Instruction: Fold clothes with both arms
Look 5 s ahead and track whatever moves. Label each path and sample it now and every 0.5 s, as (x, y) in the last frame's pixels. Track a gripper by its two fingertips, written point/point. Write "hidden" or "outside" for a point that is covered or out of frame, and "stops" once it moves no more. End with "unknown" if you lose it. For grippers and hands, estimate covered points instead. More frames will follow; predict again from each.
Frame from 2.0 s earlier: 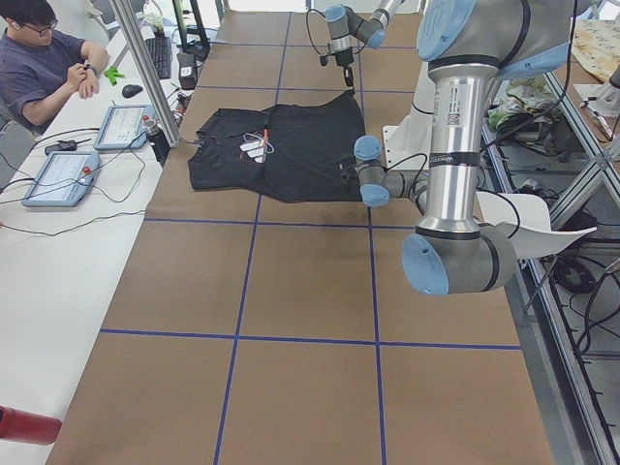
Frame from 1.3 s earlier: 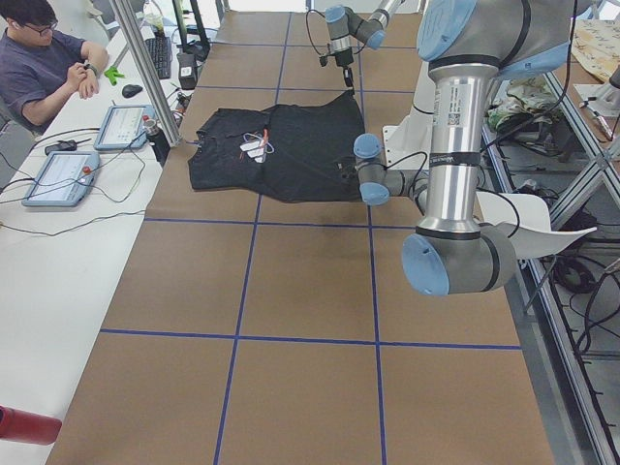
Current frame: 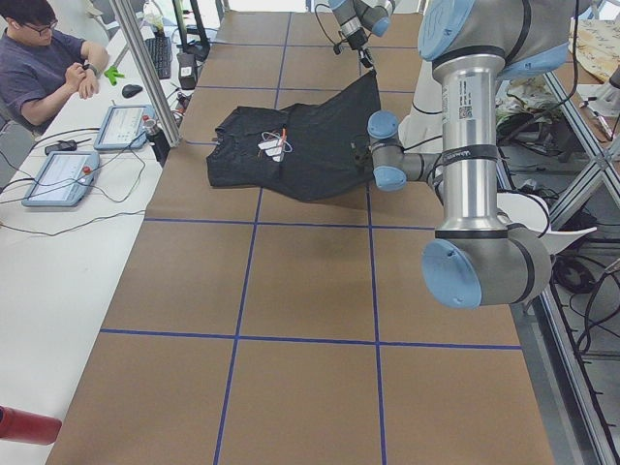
black T-shirt: (298, 147) (308, 145) (312, 144) (305, 145) (298, 145) (290, 146) (286, 146) (283, 146) stops
robot's left gripper: (386, 171)/(386, 171) (403, 161)/(402, 160) (402, 153)/(402, 152) (370, 144)/(370, 143) (338, 145)/(338, 144) (309, 145)/(309, 145) (287, 154)/(287, 153) (272, 163)/(272, 163) (265, 173)/(265, 172) (259, 165)/(259, 164) (248, 163)/(248, 162)
robot's right gripper: (377, 73)/(377, 73) (385, 64)/(385, 63) (383, 64)/(383, 64) (358, 66)/(358, 66) (337, 63)/(337, 63) (314, 63)/(314, 63) (292, 66)/(292, 66) (277, 72)/(278, 72) (275, 75)/(275, 75) (271, 76)/(271, 75) (264, 74)/(264, 74)

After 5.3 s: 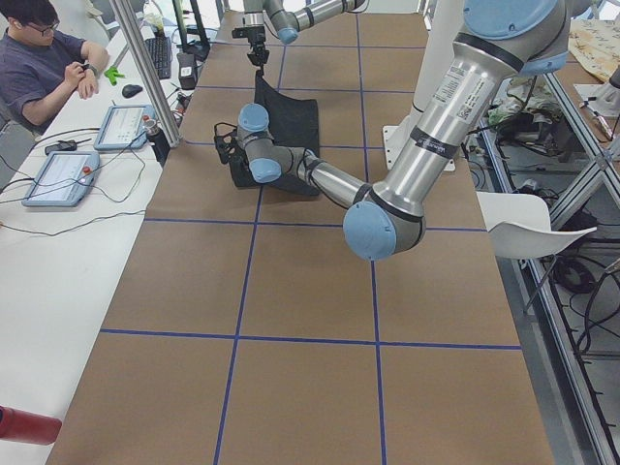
robot's left gripper: (245, 164)/(244, 164) (242, 174)/(242, 173) (242, 167)/(242, 166) (244, 160)/(243, 155) (246, 168)/(241, 147) (243, 167)/(238, 143) (244, 159)/(239, 135) (245, 155)/(240, 131) stops
robot's right gripper: (263, 75)/(263, 75) (263, 77)/(264, 77) (261, 77)/(262, 76) (260, 78)/(262, 77) (256, 77)/(266, 74) (270, 79)/(280, 76) (297, 96)/(305, 90) (306, 103)/(313, 96) (308, 104)/(314, 98) (310, 105)/(313, 102) (316, 101)/(316, 101)

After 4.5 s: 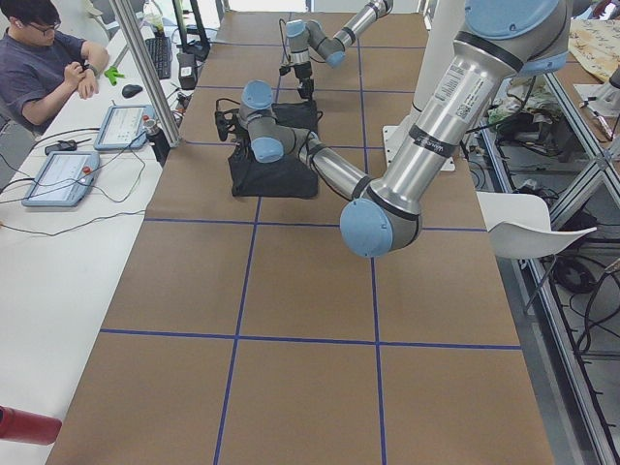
black T-shirt: (275, 149) (287, 147) (299, 145) (311, 144) (316, 143) (320, 143) stops
robot's left gripper: (247, 154)/(242, 130) (247, 155)/(242, 131) (247, 155)/(242, 132) (248, 159)/(242, 135) (250, 161)/(245, 137) (270, 168)/(265, 146) (289, 189)/(284, 167) (300, 197)/(295, 176) (306, 197)/(301, 176) stops
robot's right gripper: (310, 105)/(313, 102) (316, 101)/(316, 101) (344, 101)/(344, 100) (378, 105)/(378, 105) (383, 103)/(384, 101) (350, 90)/(354, 87) (332, 80)/(338, 78) stops

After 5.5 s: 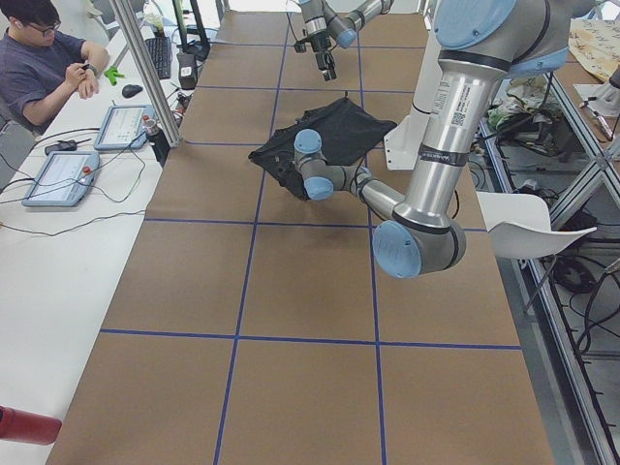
black T-shirt: (322, 143) (322, 143) (321, 143) (316, 144) (311, 144) (303, 145) (293, 145) (287, 146) stops
robot's left gripper: (306, 197)/(302, 181) (306, 196)/(302, 183) (304, 187)/(304, 187) (298, 188)/(298, 188) (275, 188)/(275, 188) (250, 173)/(250, 173) (230, 157)/(230, 157) (220, 154)/(220, 154) (217, 154)/(217, 154) (214, 153)/(212, 145) (218, 161)/(215, 139)
robot's right gripper: (330, 79)/(336, 78) (330, 79)/(336, 78) (330, 79)/(336, 78) (329, 79)/(335, 77) (325, 76)/(331, 75) (323, 75)/(330, 74) (322, 74)/(328, 73) (321, 74)/(328, 73) (321, 76)/(328, 75) (320, 80)/(326, 78) (318, 90)/(323, 88)

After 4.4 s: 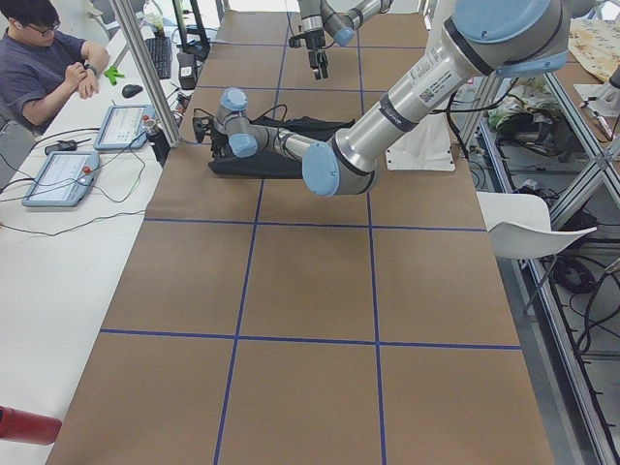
robot's left gripper: (216, 155)/(215, 152) (215, 156)/(211, 136) (225, 172)/(223, 150) (239, 186)/(238, 164) (250, 190)/(250, 167) stops
robot's right gripper: (321, 78)/(327, 77) (318, 87)/(324, 86) (319, 97)/(321, 94) (330, 105)/(329, 96) (344, 114)/(339, 102) (347, 121)/(340, 107) (347, 124)/(340, 110) (348, 125)/(341, 111) (347, 125)/(340, 111) (343, 122)/(336, 107) (336, 108)/(329, 94)

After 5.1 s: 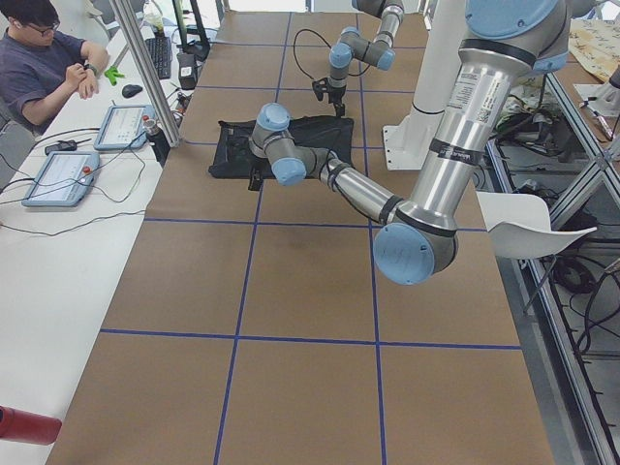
robot's right gripper: (336, 107)/(329, 93) (329, 102)/(323, 89) (321, 114)/(314, 101) (317, 123)/(310, 109) (317, 125)/(310, 110) (317, 124)/(310, 110) (316, 124)/(310, 109) (311, 118)/(306, 104) (307, 108)/(301, 94) (303, 103)/(298, 90) (297, 111)/(291, 97)

